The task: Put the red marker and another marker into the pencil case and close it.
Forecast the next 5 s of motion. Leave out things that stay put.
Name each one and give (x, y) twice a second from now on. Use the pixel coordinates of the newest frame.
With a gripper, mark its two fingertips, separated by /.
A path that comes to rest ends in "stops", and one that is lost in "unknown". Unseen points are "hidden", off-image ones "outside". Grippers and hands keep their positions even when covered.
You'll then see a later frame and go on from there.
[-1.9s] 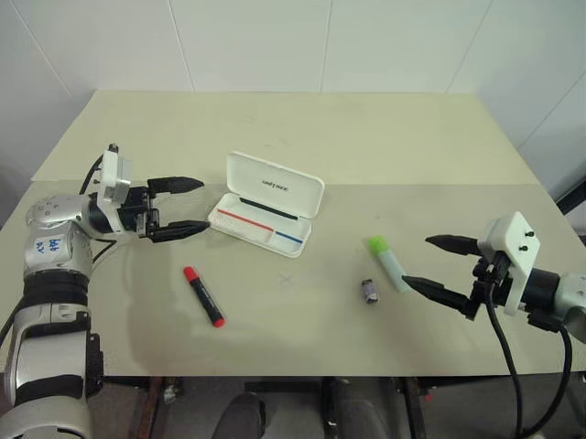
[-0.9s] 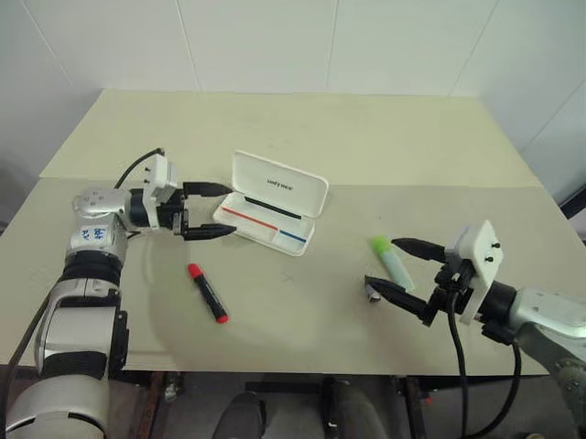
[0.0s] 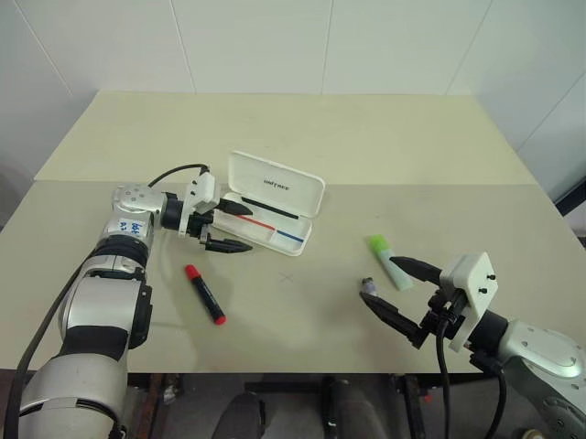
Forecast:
white pencil case: (267, 205) (265, 205) (265, 206) (262, 207) (269, 196) (277, 182) (293, 193) (306, 219) (299, 239) (289, 250) (287, 253)
left gripper: (253, 213)/(253, 248) (247, 228)/(245, 261) (243, 228)/(243, 260) (238, 229)/(239, 252) (247, 225)/(249, 241) (260, 218)/(262, 229) (277, 232)/(279, 240) (290, 258)/(293, 267) (280, 276)/(281, 285) (267, 284)/(268, 293) (268, 285)/(268, 303)
right gripper: (389, 259)/(359, 293) (394, 266)/(362, 300) (400, 265)/(366, 298) (402, 261)/(368, 294) (407, 256)/(373, 291) (412, 251)/(380, 287) (424, 262)/(394, 301) (432, 289)/(404, 330) (434, 289)/(407, 331) (432, 284)/(403, 325) (431, 281)/(402, 320)

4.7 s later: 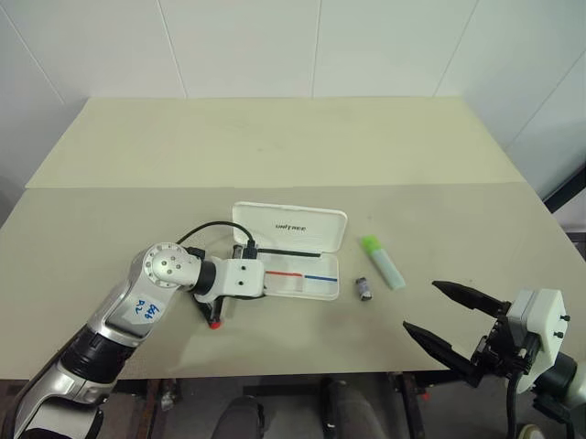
left gripper: (266, 286)/(266, 295) (270, 284)/(269, 308) (275, 281)/(272, 320) (278, 259)/(279, 303) (269, 215)/(282, 257) (261, 171)/(286, 212) (222, 171)/(258, 203) (166, 208)/(208, 222) (140, 255)/(184, 252) (143, 281)/(185, 273) (157, 286)/(197, 280)
right gripper: (432, 283)/(403, 322) (431, 280)/(402, 319) (430, 278)/(401, 316) (421, 275)/(395, 315) (401, 271)/(380, 316) (380, 267)/(366, 317) (365, 266)/(357, 317) (361, 268)/(357, 317) (364, 271)/(361, 321) (377, 283)/(376, 335) (391, 293)/(390, 346)

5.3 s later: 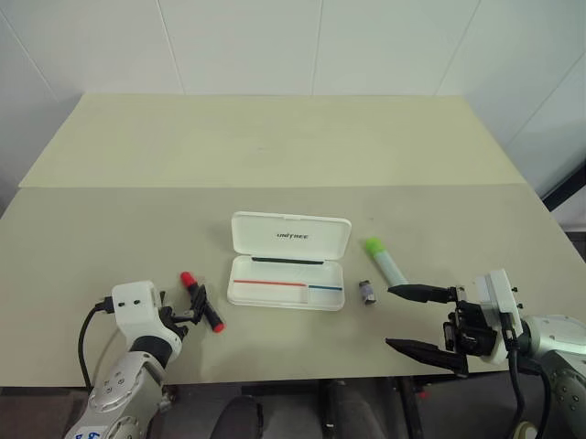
white pencil case: (288, 261) (287, 260) (285, 260) (274, 265) (278, 261) stops
black marker with red cap: (202, 302) (193, 300) (184, 298) (160, 244) (177, 175) (220, 176) (252, 224) (281, 267) (278, 268) stops
green highlighter: (387, 265) (384, 264) (380, 262) (373, 262) (376, 262) (376, 261) (374, 260) stops
small purple eraser: (367, 293) (365, 291) (363, 290) (355, 292) (358, 290) (358, 288) (355, 287) stops
left gripper: (164, 291)/(203, 284) (170, 288)/(197, 284) (175, 285)/(191, 283) (158, 227)/(172, 226) (180, 154)/(194, 159) (234, 157)/(244, 167) (269, 212)/(273, 225) (299, 261)/(299, 275) (297, 255)/(296, 272) (299, 248)/(298, 279) (314, 249)/(311, 293)
right gripper: (387, 289)/(385, 340) (386, 287)/(382, 337) (384, 285)/(379, 333) (385, 279)/(376, 325) (392, 276)/(380, 320) (396, 276)/(380, 318) (396, 277)/(379, 318) (396, 278)/(377, 317) stops

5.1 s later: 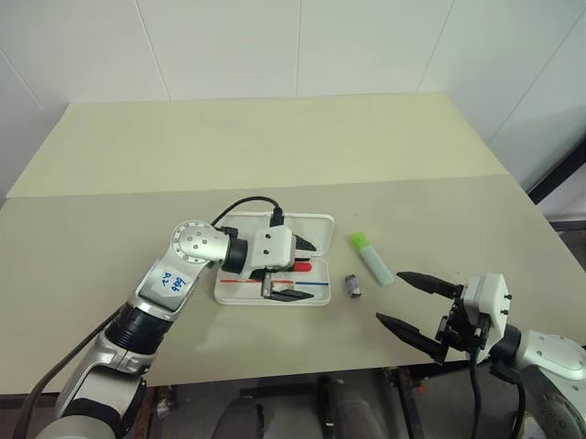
white pencil case: (274, 259) (272, 258) (266, 262) (267, 262) (266, 262) (267, 262) (269, 262) (260, 267) stops
black marker with red cap: (276, 267) (274, 266) (267, 267) (269, 268) (268, 268) (269, 268) (271, 268) (264, 273) stops
green highlighter: (372, 259) (370, 258) (362, 256) (364, 257) (362, 256) (363, 257) (365, 255) (391, 220) (358, 220) (322, 267) (273, 288)
left gripper: (317, 250)/(314, 295) (318, 249)/(325, 301) (299, 252)/(310, 300) (297, 249)/(310, 296) (298, 248)/(312, 296) (302, 249)/(316, 299) (303, 246)/(315, 298) (262, 230)/(273, 277) (221, 242)/(232, 293) (210, 256)/(218, 308) (204, 262)/(211, 315)
right gripper: (396, 273)/(375, 314) (407, 261)/(378, 291) (403, 236)/(369, 256) (381, 239)/(352, 255) (375, 246)/(349, 261) (371, 255)/(353, 265) (375, 253)/(359, 262) (401, 219)/(384, 230) (371, 219)/(356, 236) (332, 260)/(323, 282) (281, 278)/(274, 300)

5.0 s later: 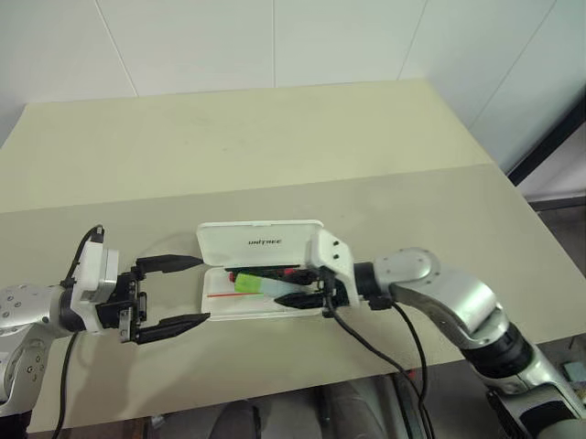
green highlighter: (273, 288) (240, 289) (233, 295) (237, 295) (241, 298) (244, 305) (251, 301) stops
left gripper: (204, 262)/(211, 315) (203, 261)/(211, 314) (200, 261)/(208, 314) (188, 261)/(198, 314) (184, 260)/(195, 312) (195, 253)/(205, 306) (244, 249)/(252, 303) (276, 256)/(277, 315) (230, 260)/(231, 315) (198, 271)/(203, 325) (185, 270)/(192, 323)
right gripper: (281, 278)/(274, 300) (248, 276)/(243, 300) (237, 283)/(236, 306) (240, 283)/(238, 305) (241, 283)/(242, 314) (240, 283)/(246, 334) (287, 253)/(278, 299) (379, 265)/(356, 298) (371, 262)/(340, 284) (363, 270)/(338, 289) (365, 274)/(344, 290)

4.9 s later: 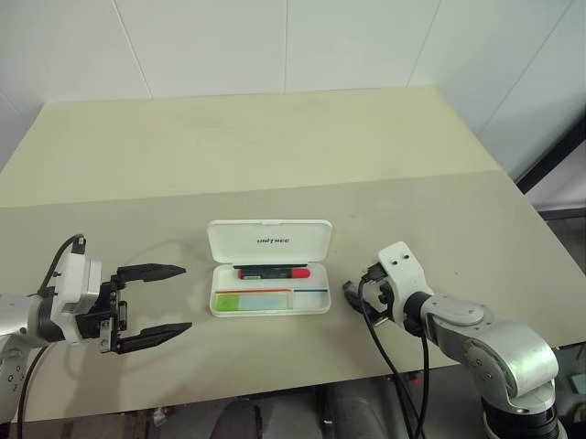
small purple eraser: (352, 292) (352, 291) (355, 285) (347, 277) (321, 282) (313, 292) (312, 295) (312, 294) (311, 299) (309, 303) (315, 304)
left gripper: (186, 271)/(192, 324) (183, 267)/(189, 321) (188, 263)/(193, 316) (206, 260)/(211, 313) (223, 262)/(227, 316) (220, 265)/(225, 319) (205, 264)/(212, 319) (204, 258)/(213, 313) (215, 243)/(224, 299) (226, 229)/(236, 284) (208, 177)/(228, 224)
right gripper: (366, 273)/(343, 290) (360, 279)/(345, 289) (359, 280)/(350, 286) (351, 273)/(341, 280) (321, 277)/(314, 288) (312, 286)/(306, 299) (311, 288)/(307, 301) (311, 282)/(308, 301) (314, 272)/(310, 305) (317, 262)/(312, 309) (365, 246)/(351, 287)

